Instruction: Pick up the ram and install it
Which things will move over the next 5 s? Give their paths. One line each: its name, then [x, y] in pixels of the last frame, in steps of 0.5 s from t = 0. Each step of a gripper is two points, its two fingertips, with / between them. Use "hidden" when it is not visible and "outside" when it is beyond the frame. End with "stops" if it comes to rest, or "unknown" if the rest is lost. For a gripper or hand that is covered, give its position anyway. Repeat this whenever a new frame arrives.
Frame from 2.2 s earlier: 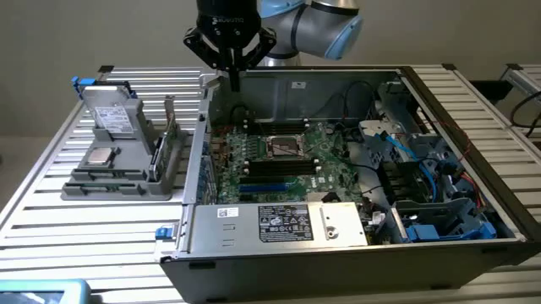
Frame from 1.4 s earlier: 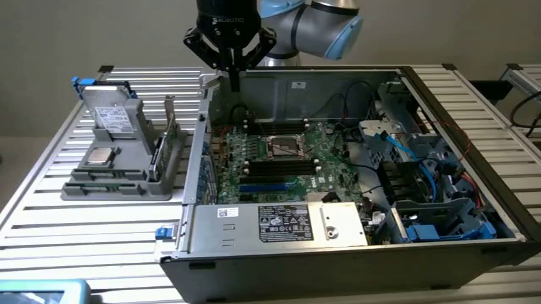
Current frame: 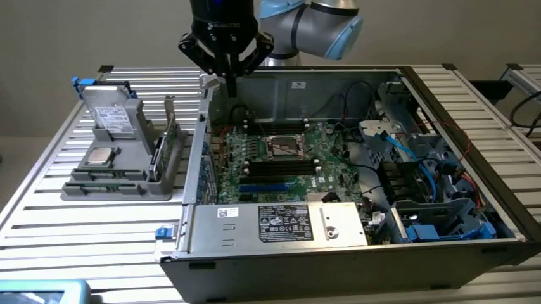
gripper: [233, 95]/[232, 95] [225, 98]/[224, 98] [211, 100]/[211, 100] [198, 102]/[198, 102] [187, 104]/[187, 104] [176, 106]/[175, 106] [161, 108]/[160, 108] [146, 110]/[146, 110] [137, 113]/[136, 113] [128, 115]/[128, 115] [119, 117]/[118, 117]

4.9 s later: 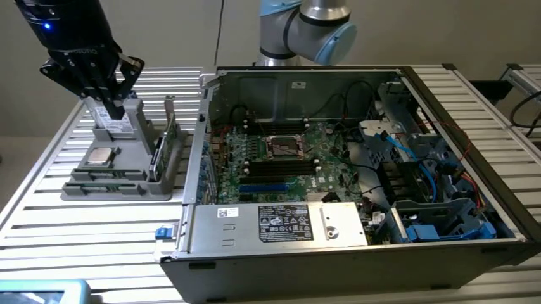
gripper: [121, 116]/[120, 116] [111, 118]/[111, 118] [99, 120]/[99, 120] [90, 123]/[89, 123] [84, 125]/[84, 125] [83, 128]/[83, 128] [83, 131]/[83, 131] [85, 134]/[84, 134] [86, 138]/[86, 138] stops

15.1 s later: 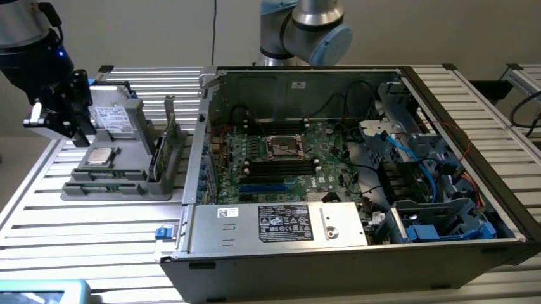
gripper: [90, 134]/[84, 146] [89, 137]/[83, 149] [89, 140]/[83, 151] [90, 143]/[84, 154] [92, 145]/[87, 156] [95, 147]/[89, 158] [97, 150]/[91, 161] [98, 155]/[92, 166] [99, 159]/[93, 170] [101, 162]/[96, 174] [103, 166]/[98, 177]

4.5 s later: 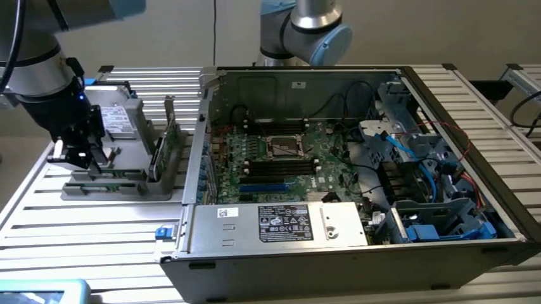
gripper: [101, 162]/[96, 174] [103, 166]/[98, 177] [105, 169]/[100, 180] [106, 172]/[101, 183] [108, 174]/[103, 186] [109, 177]/[104, 188] [110, 179]/[106, 190] [111, 180]/[107, 191] stops

